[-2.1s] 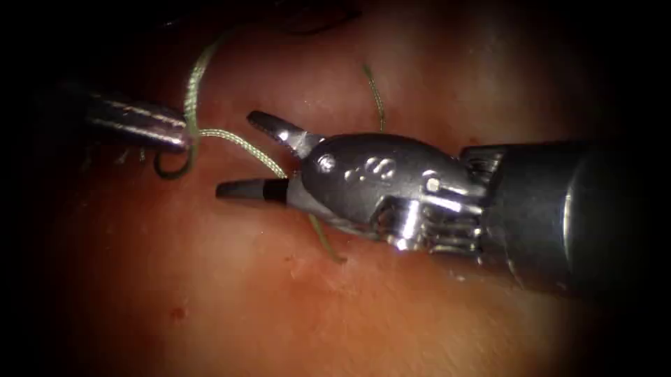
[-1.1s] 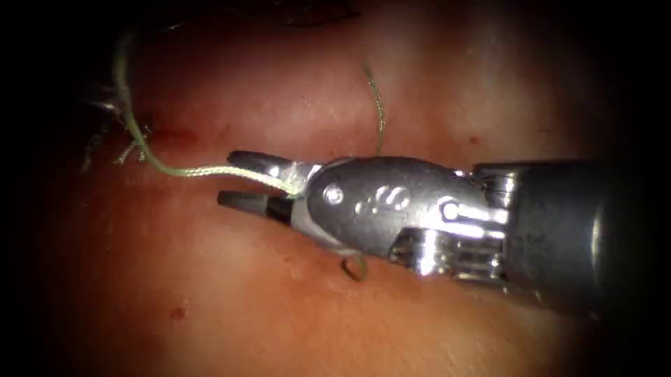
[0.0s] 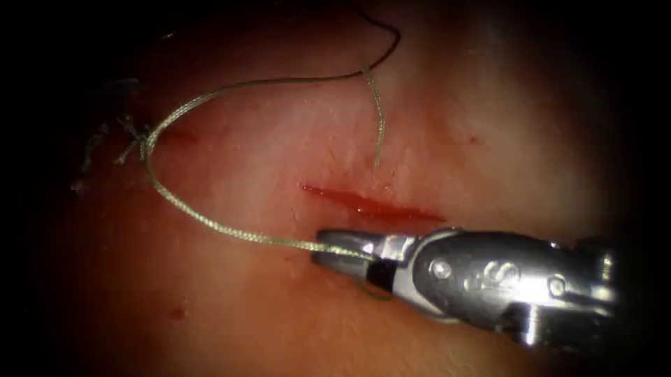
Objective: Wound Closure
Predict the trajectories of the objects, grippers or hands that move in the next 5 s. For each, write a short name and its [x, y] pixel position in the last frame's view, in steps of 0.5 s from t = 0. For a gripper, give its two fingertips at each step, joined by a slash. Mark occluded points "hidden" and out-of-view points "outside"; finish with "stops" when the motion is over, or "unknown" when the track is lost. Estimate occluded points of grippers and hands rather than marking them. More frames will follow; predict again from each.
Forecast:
green suture thread with needle: [262, 152] [259, 159] [257, 165] [257, 168] [254, 170] [234, 178] [218, 190] [218, 177] [225, 162] [250, 159] [262, 155]
left gripper: [139, 83]/[138, 90] [256, 62]/[251, 69] [277, 91]/[271, 97] [312, 139]/[306, 143] [328, 123]/[322, 128] [261, 76]/[255, 83] [226, 34]/[220, 43] [238, 41]/[233, 50] [200, 38]/[196, 46] outside outside
right gripper: [317, 235]/[312, 258] [298, 256]/[294, 274] [288, 272]/[285, 289] [285, 278]/[281, 295] [281, 280]/[278, 297] [313, 269]/[302, 316] [372, 231]/[356, 295] [348, 199]/[345, 217] [181, 193]/[179, 204] [149, 229]/[148, 242] [161, 237]/[160, 251]

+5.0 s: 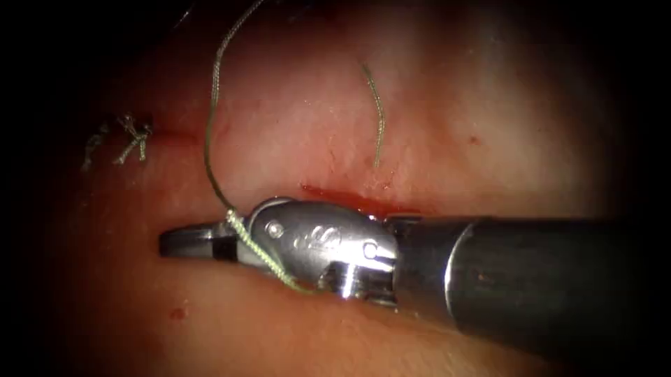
green suture thread with needle: [262, 155] [267, 147] [294, 136] [293, 129] [277, 128] [268, 129] [270, 124] [276, 129] [278, 137] [278, 144] [278, 152]
left gripper: outside outside outside [222, 62]/[222, 79] [217, 160]/[216, 183] [236, 186]/[233, 212] [232, 163]/[227, 192] [223, 208]/[220, 231] [248, 160]/[245, 183] [281, 85]/[278, 109] [315, 10]/[311, 36]
right gripper: [161, 237]/[160, 251] [164, 177]/[158, 252] [215, 105]/[196, 177] [268, 75]/[242, 140] [269, 64]/[237, 122] [239, 70]/[203, 123] [221, 81]/[188, 137] [220, 90]/[188, 145] [216, 98]/[184, 153] [211, 107]/[177, 161] [206, 115]/[171, 170]

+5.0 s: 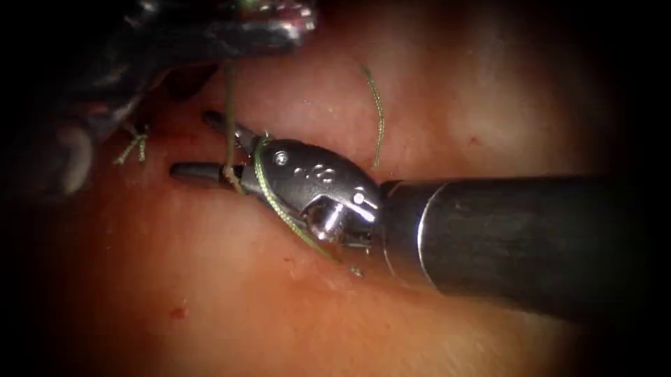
green suture thread with needle: [278, 152] [285, 156] [292, 160] [305, 162] [317, 150] [321, 131] [313, 133] [316, 149] [323, 162] [332, 150] [326, 141]
left gripper: [315, 10]/[311, 36] outside outside outside [301, 25]/[303, 36] [276, 84]/[278, 94] [248, 148]/[249, 160] [246, 207]/[247, 225] [251, 210]/[251, 228] [267, 186]/[268, 204] [267, 171]/[268, 189]
right gripper: [206, 115]/[171, 170] [199, 145]/[173, 203] [193, 175]/[174, 237] [192, 193]/[178, 261] [213, 167]/[196, 235] [249, 112]/[224, 174] [298, 82]/[271, 136] [326, 100]/[295, 147] [356, 111]/[321, 152] [379, 97]/[336, 131] [364, 91]/[326, 120]

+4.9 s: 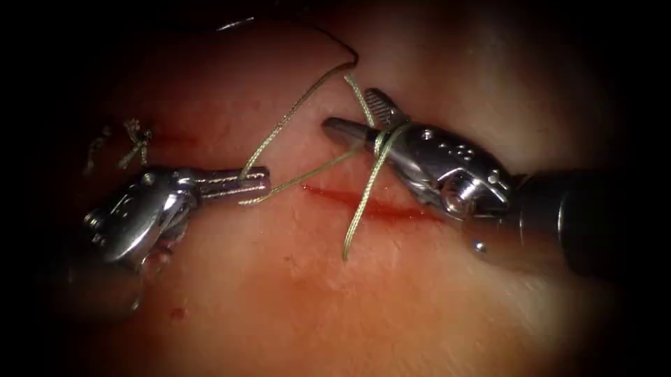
green suture thread with needle: [327, 140] [323, 141] [340, 148] [354, 168] [361, 176] [367, 183] [362, 183] [361, 186] [347, 181] [332, 175] [317, 170]
right gripper: [368, 91]/[323, 125] [347, 91]/[339, 99] [342, 140]/[334, 151] [333, 195]/[325, 206] [338, 232]/[330, 244] [338, 280]/[328, 292] [304, 288]/[295, 301] [297, 292]/[287, 305] [277, 259]/[258, 289] [255, 221]/[226, 272] [234, 179]/[196, 244]

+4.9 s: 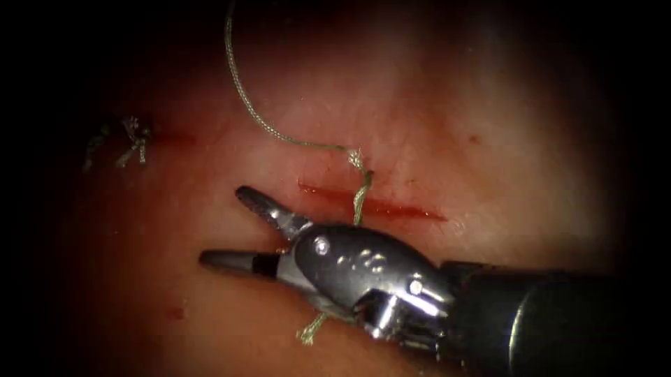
green suture thread with needle: [320, 170] [305, 170] [294, 168] [294, 168] [320, 177] [327, 185] [330, 194] [333, 199] [332, 197] [324, 198] [307, 204]
left gripper: outside outside outside [211, 90]/[215, 108] [274, 128]/[279, 145] [289, 125]/[294, 140] [303, 136]/[308, 151] [307, 141]/[311, 156] [306, 142]/[310, 157] [292, 152]/[297, 168] [257, 220]/[261, 238]
right gripper: [238, 191]/[200, 258] [218, 132]/[182, 189] [257, 77]/[214, 126] [319, 39]/[270, 89] [315, 76]/[290, 145] [308, 159]/[310, 235] [279, 252]/[319, 316] [281, 299]/[335, 346] [301, 295]/[351, 329] [314, 304]/[354, 330] [336, 261]/[365, 281]

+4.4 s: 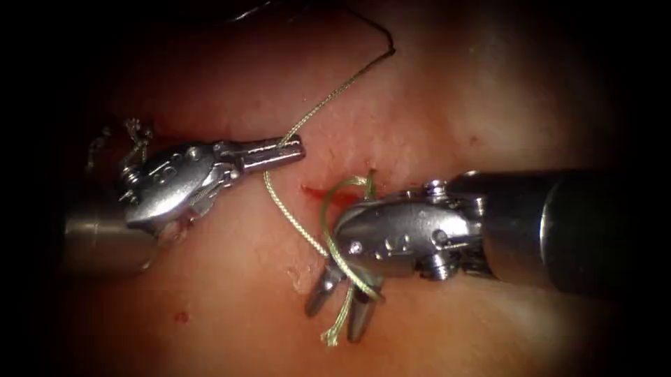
green suture thread with needle: [327, 197] [311, 203] [294, 210] [276, 220] [264, 240] [265, 246] [271, 243] [278, 237] [285, 231] [284, 228] [278, 232]
left gripper: [299, 138]/[304, 154] [264, 207]/[268, 224] [229, 275]/[233, 294] [201, 330]/[204, 350] outside outside outside outside outside outside outside
right gripper: [309, 313]/[352, 339] [331, 270]/[363, 291] [353, 226]/[373, 242] [375, 192]/[385, 203] [377, 179]/[386, 190] [362, 158]/[371, 168] [375, 139]/[377, 158] [409, 121]/[402, 156] [443, 103]/[426, 154] [413, 118]/[389, 162] [360, 135]/[335, 168]

